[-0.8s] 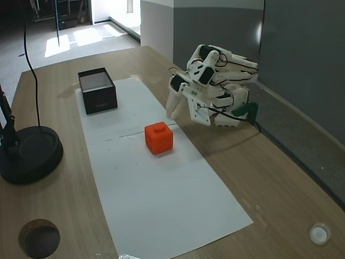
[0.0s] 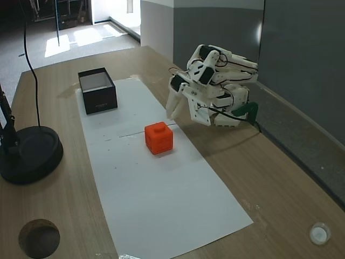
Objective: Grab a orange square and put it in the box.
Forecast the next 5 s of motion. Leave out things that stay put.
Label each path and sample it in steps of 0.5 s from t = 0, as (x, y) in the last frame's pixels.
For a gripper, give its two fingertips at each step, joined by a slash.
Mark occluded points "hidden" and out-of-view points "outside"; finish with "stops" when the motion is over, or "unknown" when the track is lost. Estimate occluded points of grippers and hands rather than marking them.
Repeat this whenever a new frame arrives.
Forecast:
orange cube: (159, 138) (159, 138) (159, 138) (159, 138) (159, 138) (159, 138) (158, 136) (147, 115) (106, 49) (103, 72) (100, 90)
white robot gripper: (168, 118)/(172, 119) (168, 118)/(172, 119) (149, 104)/(160, 111) (137, 91)/(163, 99) (138, 123)/(167, 113) (142, 139)/(170, 122) (146, 143)/(171, 126) (140, 119)/(155, 108) (99, 47)/(112, 52) (92, 62)/(109, 67) (90, 72)/(109, 77)

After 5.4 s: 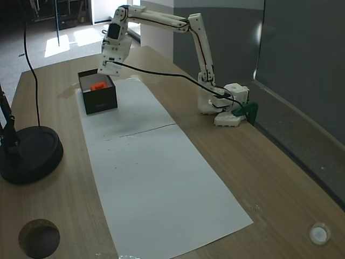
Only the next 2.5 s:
white robot gripper: (102, 63)/(114, 67) (149, 33)/(154, 38) (169, 43)/(171, 47) (173, 66)/(174, 69) (165, 97)/(167, 100) (161, 117)/(163, 119)

